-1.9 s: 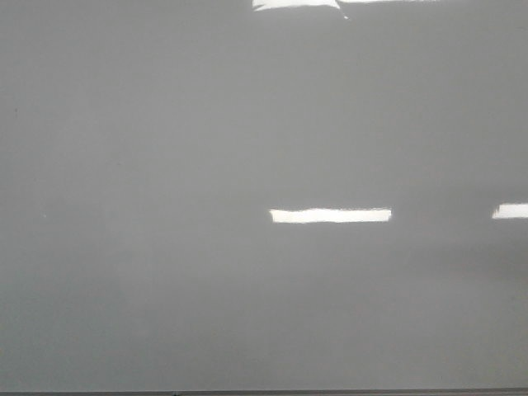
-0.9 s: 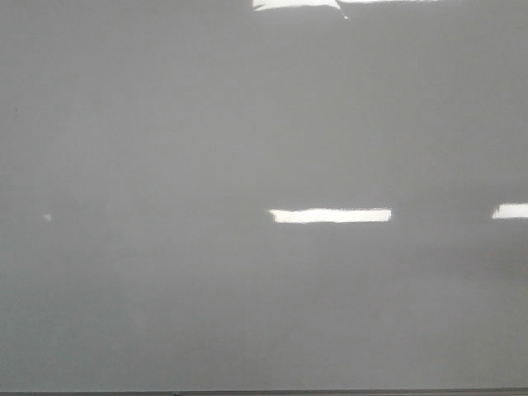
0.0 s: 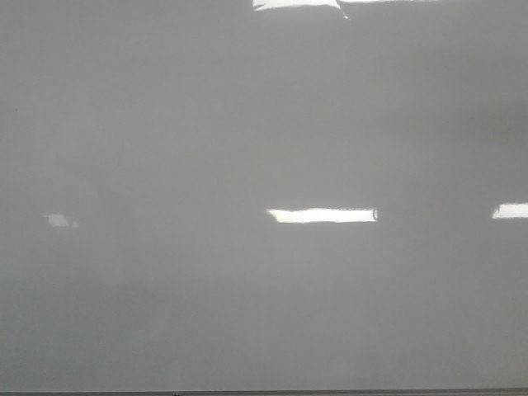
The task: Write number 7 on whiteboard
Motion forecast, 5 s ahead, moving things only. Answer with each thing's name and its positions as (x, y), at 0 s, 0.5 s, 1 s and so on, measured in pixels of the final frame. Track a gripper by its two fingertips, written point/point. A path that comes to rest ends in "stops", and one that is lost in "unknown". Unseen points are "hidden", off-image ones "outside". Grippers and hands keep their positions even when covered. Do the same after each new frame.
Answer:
black whiteboard marker with taped red piece: hidden hidden hidden hidden hidden hidden hidden hidden (40, 38) (198, 128) (271, 166)
left gripper: outside outside outside outside outside outside outside outside (30, 100)/(43, 79) (156, 200)/(176, 179) (214, 244)/(239, 224)
right gripper: outside outside outside outside outside outside outside outside outside (526, 172)/(526, 116) (433, 180)/(421, 99)

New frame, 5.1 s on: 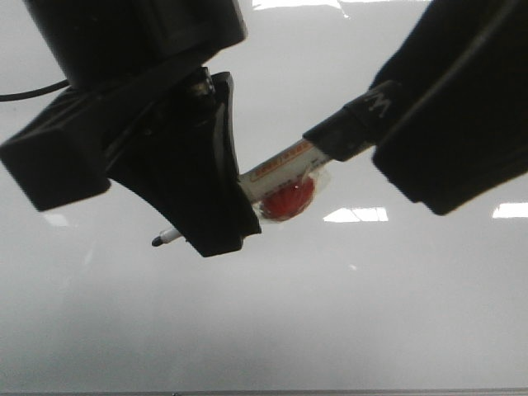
black whiteboard marker with taped red piece: (280, 171) (289, 164) (324, 149) (410, 113) (463, 73) (431, 19) (373, 19) (357, 37) (387, 42) (355, 96) (349, 41)
left gripper: (222, 250)/(248, 229) (234, 241)/(258, 220) (188, 204)/(210, 182) (73, 108)/(91, 82) (0, 47)/(1, 23) (0, 46)/(1, 26) (0, 41)/(4, 21) (0, 40)/(4, 21) (0, 40)/(5, 20) (4, 40)/(16, 12) (216, 78)/(213, 55)
right gripper: (398, 183)/(381, 92) (334, 183)/(322, 119) (368, 147)/(354, 111) (454, 101)/(443, 73) (508, 59)/(506, 40) (480, 18)/(476, 1) (414, 17)/(409, 5) (385, 34)/(379, 17) (415, 38)/(409, 19) (395, 90)/(383, 71) (455, 30)/(444, 19)

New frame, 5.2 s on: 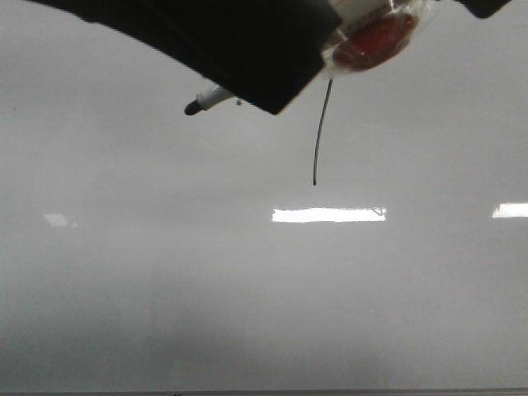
left gripper: (293, 92)/(285, 70) (310, 101)/(295, 94) outside outside outside (3, 84)/(6, 68) outside outside outside outside outside

